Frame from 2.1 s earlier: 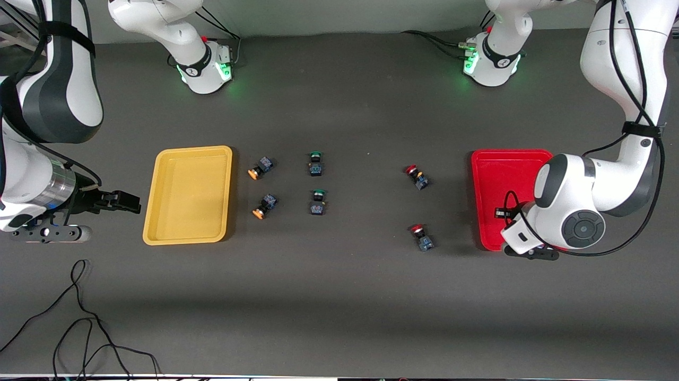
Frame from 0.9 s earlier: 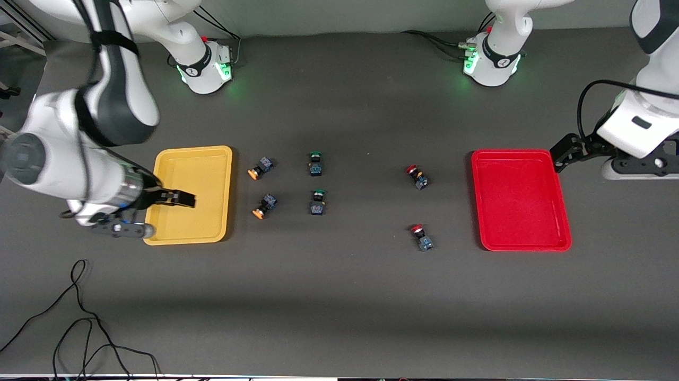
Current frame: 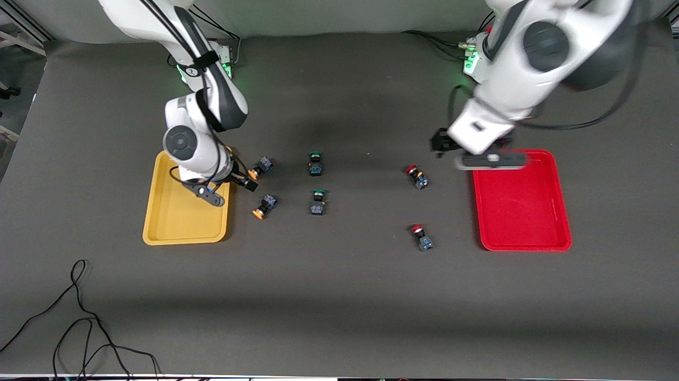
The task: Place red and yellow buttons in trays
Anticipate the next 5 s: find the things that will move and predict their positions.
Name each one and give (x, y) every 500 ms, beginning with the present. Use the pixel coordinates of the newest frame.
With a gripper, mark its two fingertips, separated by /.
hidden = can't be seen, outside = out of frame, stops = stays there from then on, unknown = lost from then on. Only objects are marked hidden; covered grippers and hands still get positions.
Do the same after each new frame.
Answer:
yellow push button: (260, 167) (260, 167) (260, 167) (241, 168) (216, 168) (194, 169) (194, 174) (194, 179) hidden hidden hidden
red push button: (417, 177) (417, 177) (417, 177) hidden hidden hidden hidden (506, 170) (496, 177) hidden hidden
robot's left gripper: (440, 155)/(477, 155) (406, 158)/(437, 157) (404, 167)/(432, 165) (398, 173)/(420, 171) (403, 175)/(415, 175) (419, 165)/(432, 164) (513, 168)/(529, 166) (501, 173)/(513, 172) (484, 177)/(501, 175) (484, 182)/(515, 177) (432, 212)/(463, 202)
robot's right gripper: (229, 172)/(252, 186) (247, 160)/(267, 176) (247, 163)/(265, 178) (257, 167)/(265, 174) (231, 165)/(239, 173) (188, 169)/(197, 176) (185, 175)/(195, 184) (190, 180)/(211, 194) (241, 185)/(263, 201) (253, 192)/(272, 209) (260, 196)/(275, 210)

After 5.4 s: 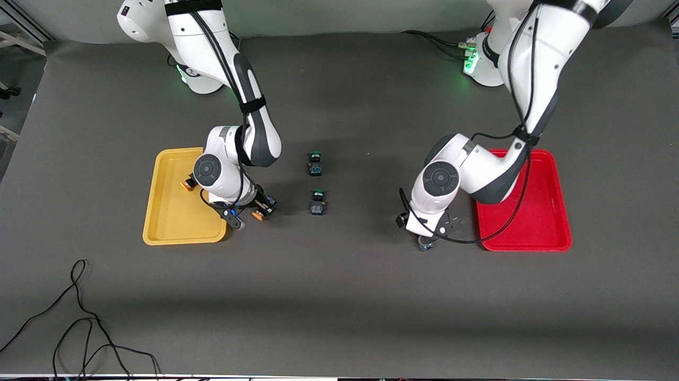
yellow push button: (264, 206) (212, 209) (192, 206) (197, 204) (203, 207) stops
red push button: (422, 237) hidden (415, 248) (424, 251) (498, 225) (552, 200) (554, 198) (546, 200) (540, 201) stops
robot's left gripper: (407, 223)/(433, 210) (415, 239)/(439, 225) (413, 248)/(435, 236) (425, 248)/(434, 243) (495, 239)/(507, 234) (556, 203)/(569, 200) (528, 208)/(538, 206) (533, 207)/(550, 206) (559, 200)/(592, 196) (575, 186)/(619, 184) (570, 183)/(614, 182)
robot's right gripper: (264, 202)/(272, 209) (223, 206)/(232, 214) (182, 199)/(190, 206) (200, 199)/(208, 205) (193, 199)/(209, 212) (154, 190)/(177, 201) (112, 154)/(143, 161) (87, 151)/(121, 155) (90, 158)/(126, 160) stops

